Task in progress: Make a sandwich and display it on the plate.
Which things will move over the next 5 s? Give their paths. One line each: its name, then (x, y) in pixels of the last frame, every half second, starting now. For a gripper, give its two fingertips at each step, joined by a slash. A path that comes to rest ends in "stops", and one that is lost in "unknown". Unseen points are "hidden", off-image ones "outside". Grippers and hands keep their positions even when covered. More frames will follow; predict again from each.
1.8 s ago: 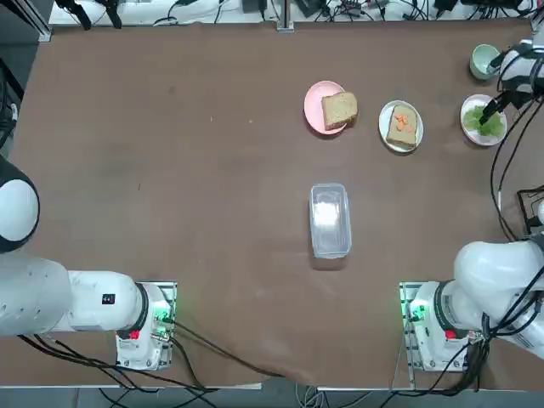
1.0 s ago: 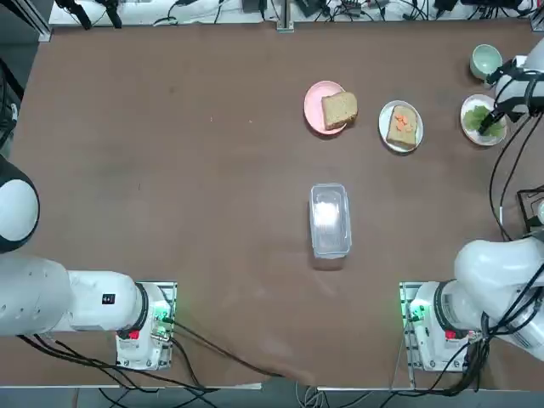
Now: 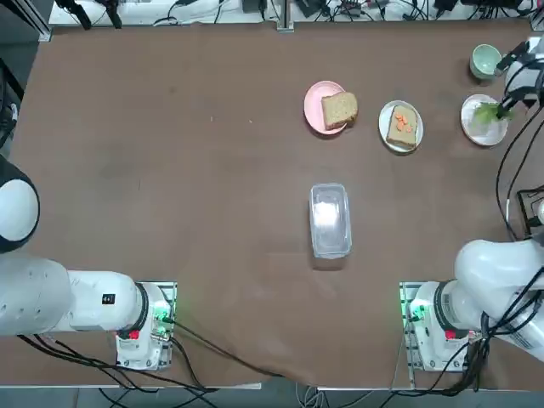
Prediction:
green lettuce leaf: (491, 114) (486, 83) (465, 67) (434, 73) (411, 88) (408, 102) (408, 110) (407, 117) stops
right gripper: (497, 115)/(498, 118) (492, 84)/(494, 87) (470, 68)/(472, 71) (439, 73)/(440, 75) (418, 85)/(419, 87) (414, 95)/(415, 97) (414, 103)/(416, 106) (414, 111)/(416, 114) (413, 111)/(415, 118) (416, 101)/(415, 122) (418, 86)/(415, 108)

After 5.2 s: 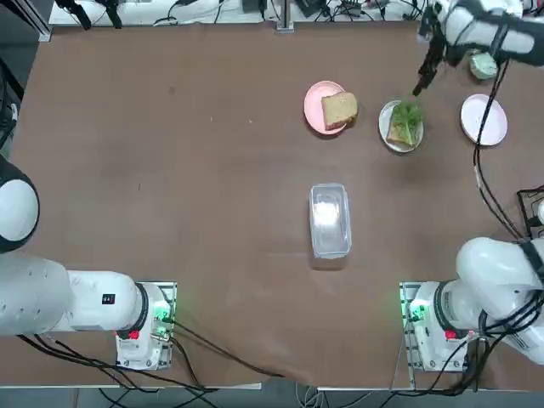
right gripper: (420, 74)/(415, 94) (399, 73)/(405, 82) (380, 76)/(393, 77) (368, 90)/(378, 93) (358, 96)/(366, 99) (350, 92)/(358, 97) (348, 94)/(356, 99) (347, 96)/(354, 101) (347, 99)/(351, 102) (348, 99)/(351, 101) (351, 88)/(353, 91)

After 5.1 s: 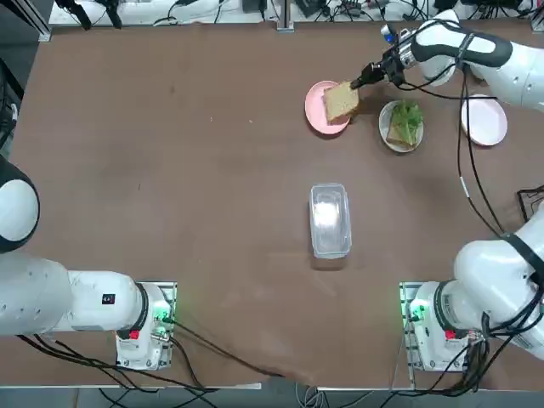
plain bread slice: (341, 102) (346, 96) (361, 91) (387, 94) (403, 101) (410, 107) (418, 107) (419, 112) (417, 117) (412, 122) (409, 126)
right gripper: (351, 86)/(354, 88) (357, 79)/(360, 82) (373, 71)/(376, 73) (397, 72)/(399, 74) (411, 77)/(414, 79) (418, 83)/(420, 85) (424, 83)/(427, 86) (425, 89)/(427, 91) (422, 93)/(425, 96) (418, 99)/(420, 101) (416, 94)/(419, 99)

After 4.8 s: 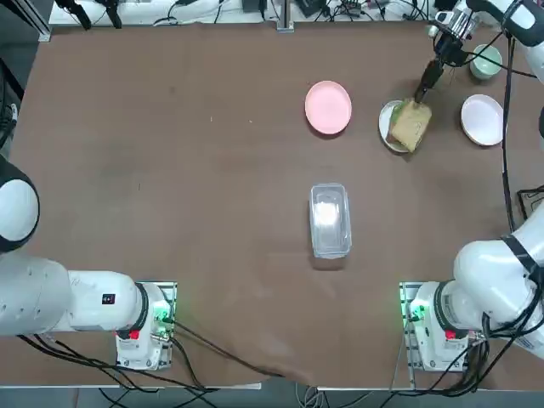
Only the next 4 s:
right gripper: (416, 100)/(418, 103) (416, 88)/(420, 96) (433, 62)/(436, 67) (449, 35)/(453, 38) (457, 22)/(461, 24) outside outside outside outside

